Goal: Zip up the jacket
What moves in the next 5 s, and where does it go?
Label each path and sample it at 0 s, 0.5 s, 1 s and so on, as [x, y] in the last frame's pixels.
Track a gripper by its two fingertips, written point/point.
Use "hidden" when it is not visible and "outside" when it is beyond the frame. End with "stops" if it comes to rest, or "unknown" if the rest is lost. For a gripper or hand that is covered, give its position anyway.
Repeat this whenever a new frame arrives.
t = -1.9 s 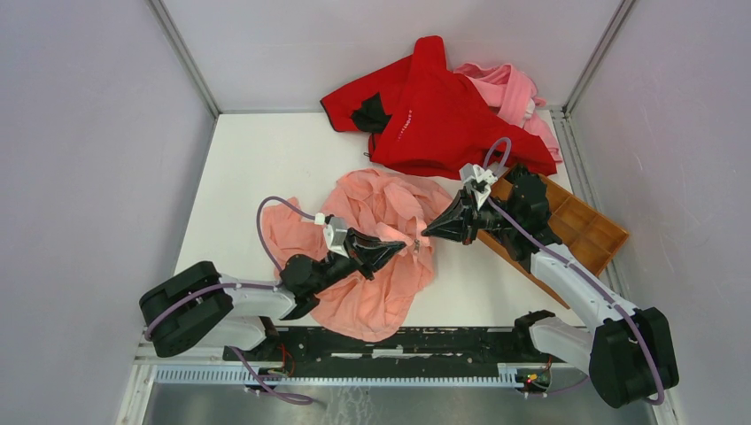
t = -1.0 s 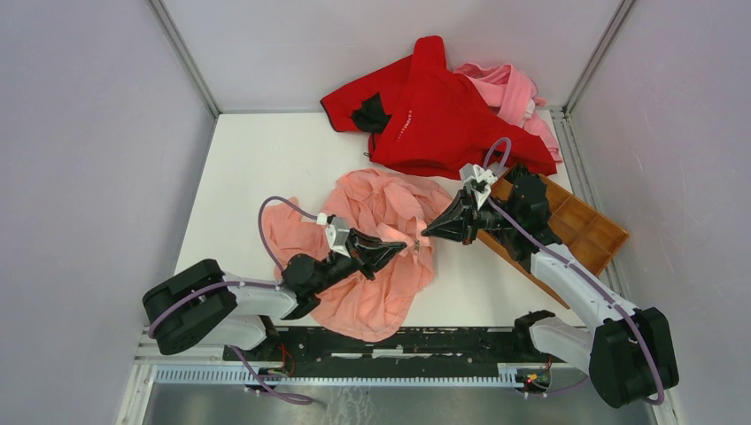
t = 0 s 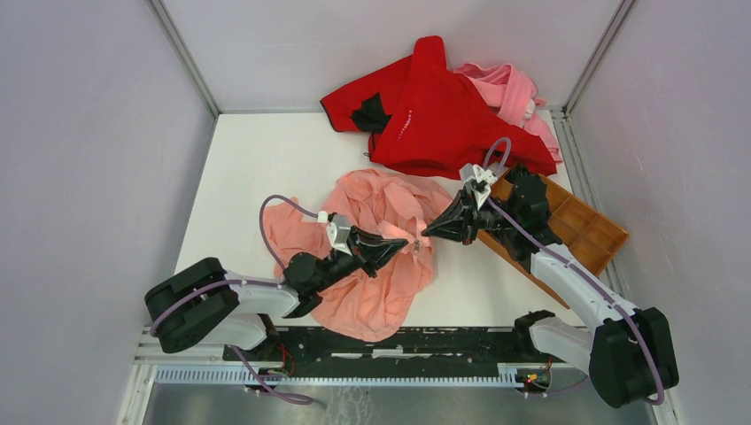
robot's left gripper: [407, 239]/[407, 239] [407, 239]/[407, 239] [407, 239]/[407, 239] [406, 239]/[406, 239] [407, 240]/[407, 240] [406, 240]/[406, 240] [405, 240]/[405, 240] [406, 241]/[406, 241] [405, 240]/[405, 240] [397, 243]/[397, 243] [390, 245]/[390, 245]

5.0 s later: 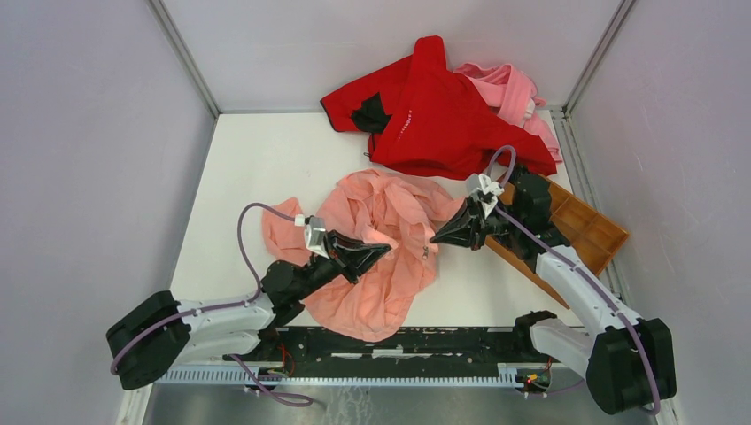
robot's left gripper: [390, 244]/[390, 244] [405, 258]/[405, 258] [410, 254]/[410, 254] [416, 254]/[416, 254] stops

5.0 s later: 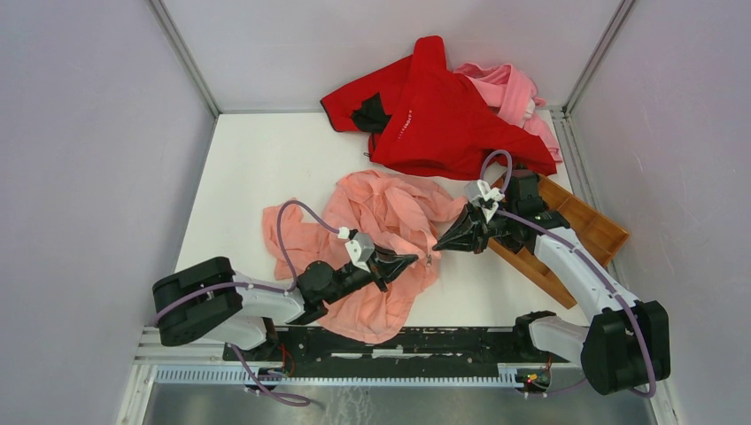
robot's left gripper: [418, 255]/[418, 255] [420, 256]/[420, 256] [421, 255]/[421, 255] [422, 251]/[422, 251] [418, 243]/[418, 243] [418, 244]/[418, 244] [419, 246]/[419, 246] [406, 248]/[406, 248] [398, 255]/[398, 255] [404, 259]/[404, 259] [408, 255]/[408, 255]
robot's right gripper: [433, 245]/[433, 245] [433, 245]/[433, 245] [433, 244]/[433, 244] [431, 234]/[431, 234] [425, 235]/[425, 235] [424, 231]/[424, 231] [424, 235]/[424, 235] [425, 229]/[425, 229] [427, 238]/[427, 238] [433, 248]/[433, 248] [434, 241]/[434, 241]

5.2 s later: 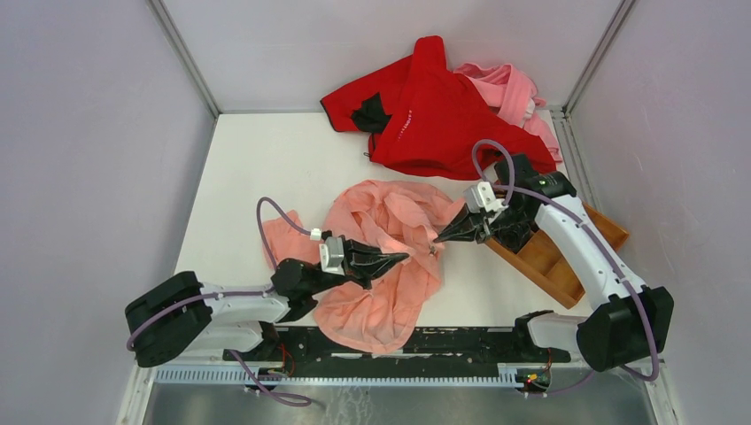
robot's left gripper: [408, 253]/[408, 253] [417, 258]/[417, 258] [414, 248]/[414, 248] [409, 237]/[409, 237] [387, 230]/[387, 230] [389, 236]/[389, 236] [388, 239]/[388, 239] [388, 239]/[388, 239] [388, 239]/[388, 239] [388, 239]/[388, 239] [397, 250]/[397, 250]
robot's right gripper: [434, 238]/[434, 238] [432, 231]/[432, 231] [432, 233]/[432, 233] [431, 229]/[431, 229] [436, 265]/[436, 265] [434, 268]/[434, 268] [435, 269]/[435, 267] [435, 272]/[436, 267] [435, 271]/[436, 265] [434, 269]/[435, 268] [429, 251]/[429, 251]

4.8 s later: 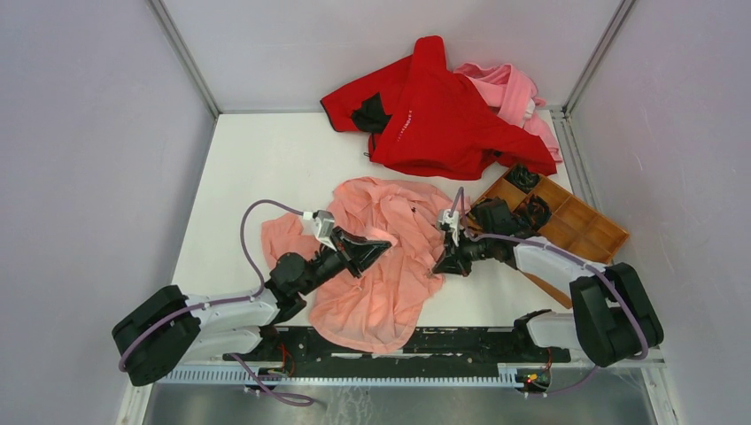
robot's left gripper: [390, 242]/[390, 242] [405, 244]/[405, 244] [412, 245]/[412, 245] stops
robot's right gripper: [433, 269]/[433, 269] [428, 236]/[428, 236] stops

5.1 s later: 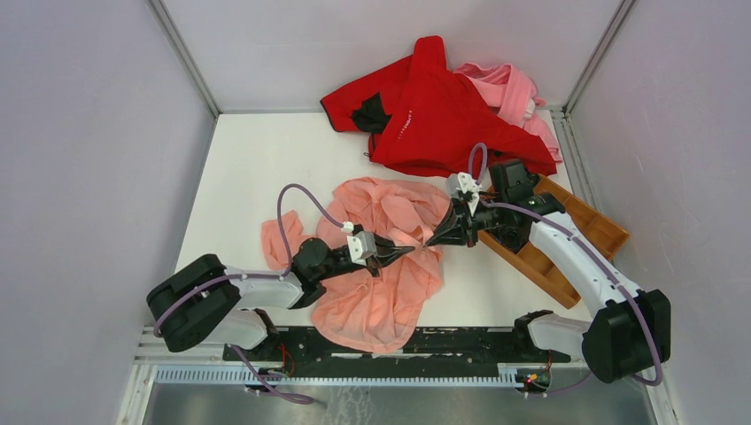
robot's left gripper: [415, 246]/[415, 246] [415, 242]/[415, 242] [413, 246]/[413, 246] [413, 246]/[413, 246] [394, 245]/[394, 245] [383, 251]/[383, 251] stops
robot's right gripper: [426, 241]/[426, 241] [427, 241]/[427, 241] [430, 237]/[430, 237] [430, 238]/[430, 238] [431, 253]/[431, 253] [427, 258]/[427, 258] [428, 264]/[428, 261] [429, 268]/[429, 263] [431, 273]/[431, 266] stops

